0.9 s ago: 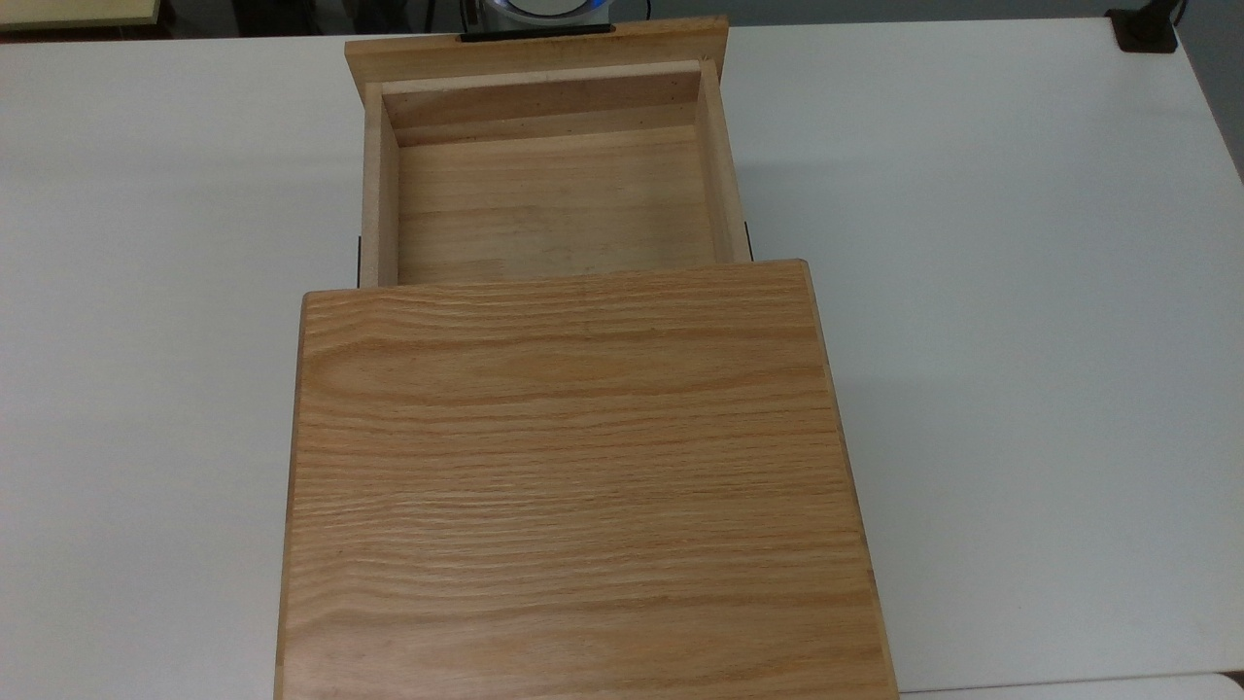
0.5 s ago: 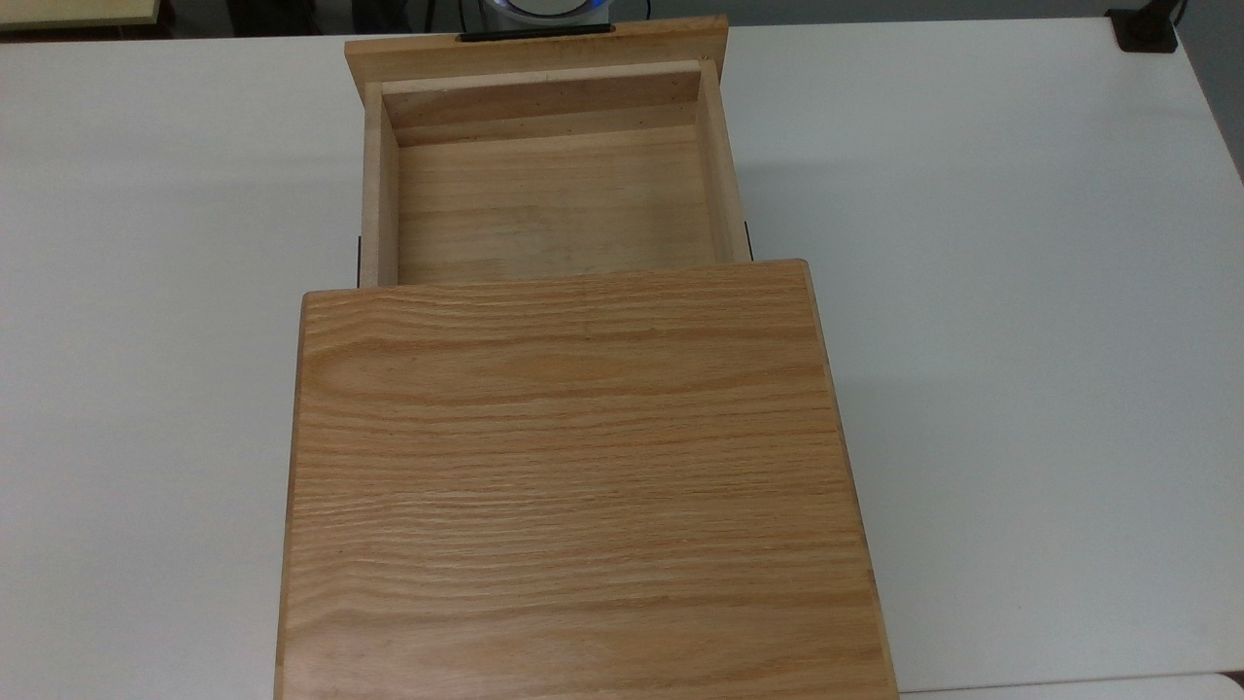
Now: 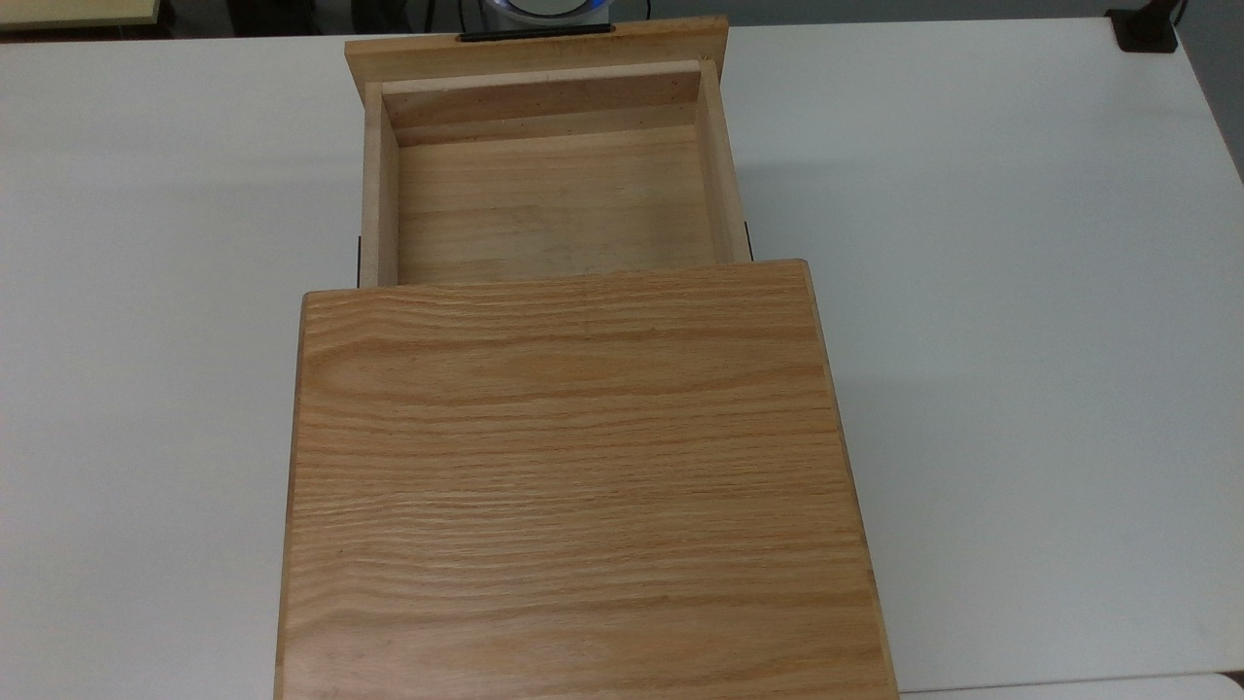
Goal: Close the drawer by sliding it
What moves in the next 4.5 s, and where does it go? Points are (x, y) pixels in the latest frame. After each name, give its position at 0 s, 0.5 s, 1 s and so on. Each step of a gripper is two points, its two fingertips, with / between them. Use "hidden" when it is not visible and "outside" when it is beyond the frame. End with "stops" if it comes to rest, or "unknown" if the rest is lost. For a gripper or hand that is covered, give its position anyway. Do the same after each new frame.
wooden drawer with black handle: (552, 187) (552, 187) (552, 195) (555, 246) (563, 364) (568, 446) (570, 463) stops
gripper: outside outside outside (569, 95)/(570, 95) (564, 191)/(565, 191) (559, 266)/(561, 266) (559, 281)/(560, 281) (484, 125)/(511, 125) (416, 53)/(522, 60) (383, 48)/(491, 59)

